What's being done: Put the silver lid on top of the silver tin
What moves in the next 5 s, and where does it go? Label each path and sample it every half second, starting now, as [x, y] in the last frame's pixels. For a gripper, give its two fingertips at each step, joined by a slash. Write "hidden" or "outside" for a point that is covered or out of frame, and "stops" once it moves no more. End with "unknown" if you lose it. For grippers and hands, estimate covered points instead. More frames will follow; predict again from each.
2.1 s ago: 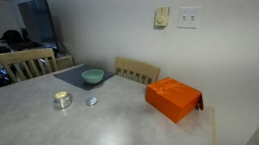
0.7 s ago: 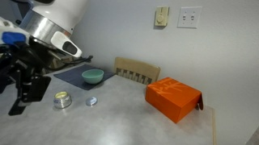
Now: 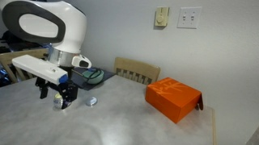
gripper: [64, 108]/[44, 99] [74, 100]/[57, 92] [82, 97]/[69, 90] [91, 87]/[80, 81] [92, 92]/[86, 83] [91, 97]/[91, 86] [84, 91]/[83, 81] [81, 101]/[82, 90] [86, 105]/[86, 95] [92, 107]/[92, 98] [93, 104]/[93, 97]

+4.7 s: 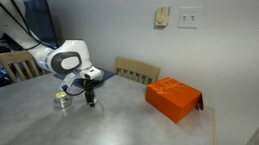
round silver lid: [92, 101] [92, 100] [86, 96] [79, 93] [68, 91] [59, 93] [57, 96] [57, 95] [55, 93] [53, 88] [51, 87]
gripper: [93, 106]/[93, 98] [93, 104]/[93, 97] [88, 104]/[86, 98] [83, 96]/[81, 91] [71, 94]/[69, 90] [63, 95]/[60, 91] [61, 98]/[57, 93] [62, 96]/[57, 93] [59, 94]/[54, 91] [56, 89]/[52, 86] [56, 89]/[52, 86]

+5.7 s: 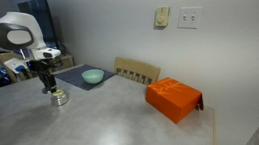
round silver lid: [49, 89] [50, 95] [52, 94] [51, 93] [53, 91] [54, 90] [57, 88] [66, 77] [61, 76] [57, 77] [57, 84]
gripper: [54, 91]/[49, 88] [55, 96]/[49, 93] [58, 95]/[50, 92] [57, 93]/[49, 90] [57, 92]/[50, 89] [58, 91]/[52, 88] [60, 90]/[54, 87] [70, 77]/[65, 74] [61, 77]/[58, 73] [63, 78]/[59, 74] [63, 87]/[59, 82]

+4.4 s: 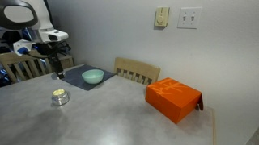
round silver lid: [57, 76] [57, 82] [57, 88] stops
gripper: [62, 77]/[59, 73] [63, 85]/[60, 81] [61, 91]/[57, 86] [60, 93]/[56, 88] [60, 93]/[56, 88] [60, 92]/[57, 87] [62, 89]/[59, 85] [64, 91]/[61, 86] [63, 91]/[60, 86] [61, 91]/[58, 86] [60, 91]/[58, 86]

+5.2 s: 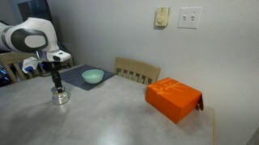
gripper: [61, 91]/[59, 86] [62, 93]/[60, 88] [61, 94]/[59, 88] [60, 93]/[58, 88] [60, 92]/[58, 87] [61, 92]/[59, 87] [62, 92]/[60, 87] [61, 94]/[60, 89] [61, 94]/[60, 89] [61, 95]/[58, 88] [56, 101]/[53, 92]

